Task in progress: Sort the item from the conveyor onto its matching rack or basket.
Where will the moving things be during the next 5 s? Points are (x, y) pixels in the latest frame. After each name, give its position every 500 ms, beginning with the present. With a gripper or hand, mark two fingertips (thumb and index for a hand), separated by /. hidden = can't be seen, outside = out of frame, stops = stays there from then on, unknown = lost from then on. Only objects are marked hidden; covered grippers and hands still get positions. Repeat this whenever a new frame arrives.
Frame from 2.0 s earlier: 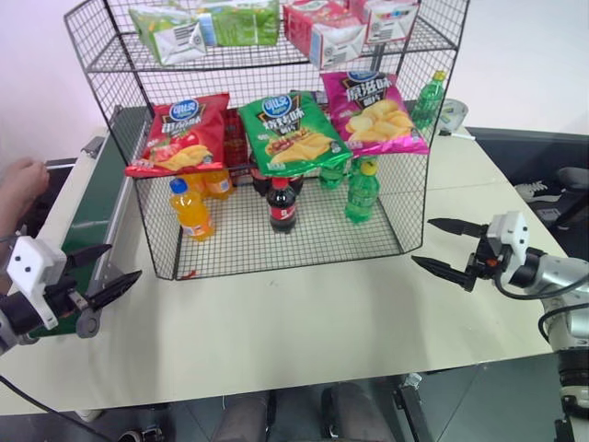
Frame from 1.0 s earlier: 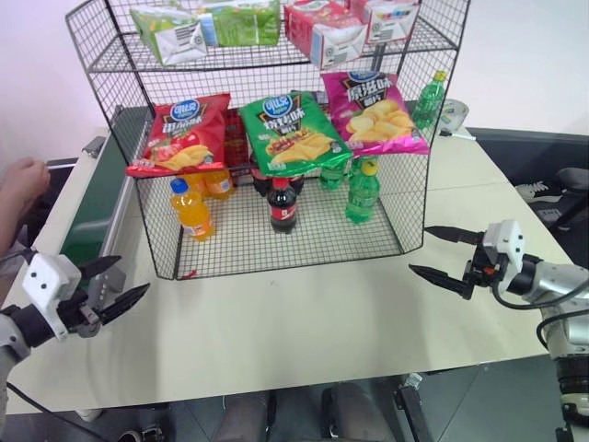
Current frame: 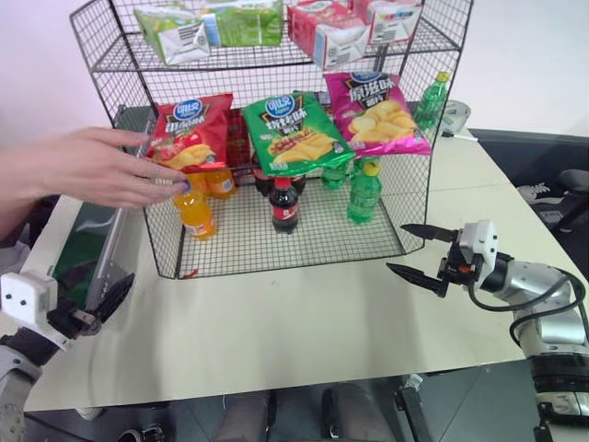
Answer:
red chip bag: (183, 137) (181, 122) (9, 92) (129, 110) (122, 129) (116, 144) (105, 163) (95, 187) (87, 211) (75, 238) (65, 264)
left gripper: (98, 261)/(134, 274) (108, 263)/(145, 277) (110, 268)/(148, 285) (108, 273)/(147, 287) (90, 262)/(128, 274) (53, 282)/(98, 287) (40, 284)/(88, 282) (0, 290)/(41, 289) (0, 299)/(43, 296) (6, 300)/(53, 312) (13, 298)/(55, 316)
right gripper: (400, 227)/(386, 264) (400, 226)/(386, 263) (399, 225)/(384, 262) (393, 225)/(379, 262) (390, 224)/(376, 262) (354, 238)/(350, 286) (338, 242)/(336, 290) stops
human hand: (150, 139)/(187, 176) (149, 147)/(172, 154) outside (112, 117)/(128, 124) (89, 121)/(116, 134) (78, 148)/(83, 157) (11, 167)/(16, 159) outside outside outside outside

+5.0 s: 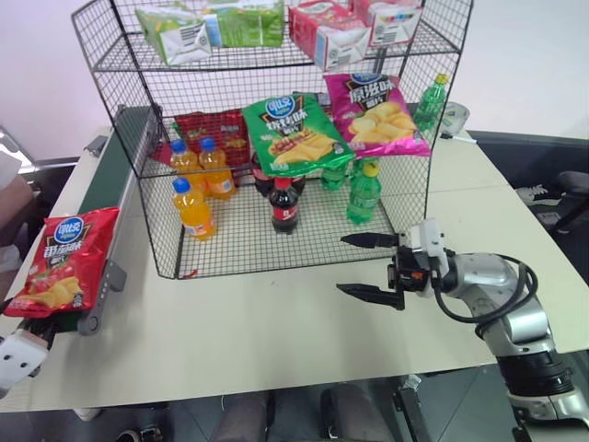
red chip bag: (65, 264) (61, 274) (61, 278) (57, 276) (71, 274) (127, 269) (133, 209) (151, 171) (165, 153) (179, 134) (181, 135)
left gripper: (13, 298)/(55, 316) (11, 297)/(53, 318) (39, 297)/(61, 314) (48, 294)/(52, 304) (51, 286)/(55, 296) (111, 275)/(112, 285) (119, 217)/(121, 228) (141, 178)/(143, 189) (159, 155)/(162, 166) (178, 133)/(181, 144) (169, 155)/(189, 176)
right gripper: (340, 239)/(336, 285) (341, 239)/(337, 286) (340, 239)/(336, 286) (340, 241)/(336, 288) (342, 238)/(339, 284) (350, 222)/(347, 265) (351, 209)/(345, 249) (349, 208)/(342, 247) (346, 210)/(337, 250) (343, 212)/(333, 252) (345, 215)/(336, 256)

